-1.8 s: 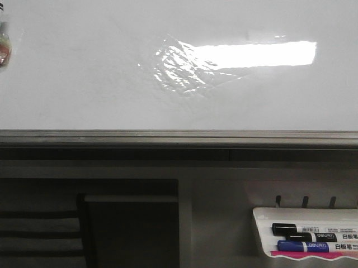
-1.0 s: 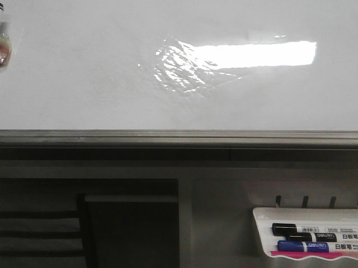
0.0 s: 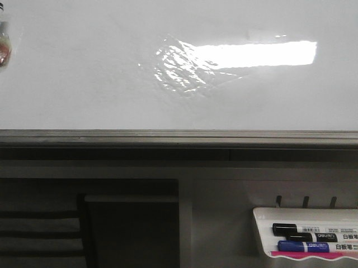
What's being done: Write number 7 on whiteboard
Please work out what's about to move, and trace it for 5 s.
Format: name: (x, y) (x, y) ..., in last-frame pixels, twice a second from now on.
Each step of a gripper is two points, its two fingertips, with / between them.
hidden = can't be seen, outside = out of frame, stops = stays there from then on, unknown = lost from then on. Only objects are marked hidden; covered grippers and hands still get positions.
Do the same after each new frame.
whiteboard marker with taped red magnet: (2, 45) (2, 45) (2, 45) (2, 45) (2, 45) (2, 45) (2, 45) (2, 45) (2, 45) (2, 43) (16, 45)

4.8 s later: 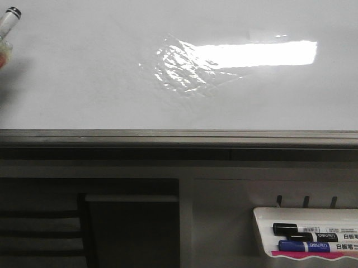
whiteboard marker with taped red magnet: (2, 41) (37, 50) (72, 59) (94, 64) (98, 63) (106, 60) (114, 58) (159, 49) (260, 30) (279, 35) (266, 57)
left gripper: outside outside outside (73, 108)/(78, 69) (79, 104)/(85, 66) (79, 92)/(84, 55) (78, 81)/(83, 44) (77, 74)/(83, 37) outside outside outside
right gripper: outside outside outside (138, 63)/(154, 27) (103, 58)/(126, 45) (115, 55)/(136, 43) (127, 51)/(145, 40) (175, 41)/(192, 33) (278, 19)/(294, 18) (294, 22)/(311, 25) (278, 45)/(296, 48)

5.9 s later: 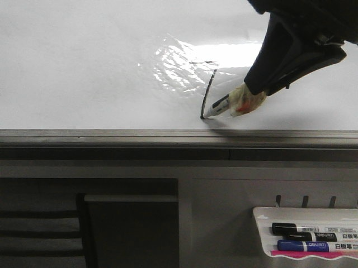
whiteboard marker with taped red magnet: (243, 97) (266, 49) (285, 35) (288, 34) (289, 34) (275, 35) (180, 27) (0, 8) hidden hidden hidden
left gripper: outside (38, 39)/(36, 22) (177, 61)/(175, 40) (236, 72)/(239, 44) (255, 77)/(261, 43) (243, 76)/(250, 43) (226, 74)/(233, 42) outside outside outside outside
right gripper: (249, 88)/(267, 90) (284, 35)/(300, 31) (311, 21)/(325, 14) (317, 20)/(331, 13) (317, 20)/(331, 12) (330, 16)/(342, 10) (348, 8)/(357, 6) outside outside outside outside

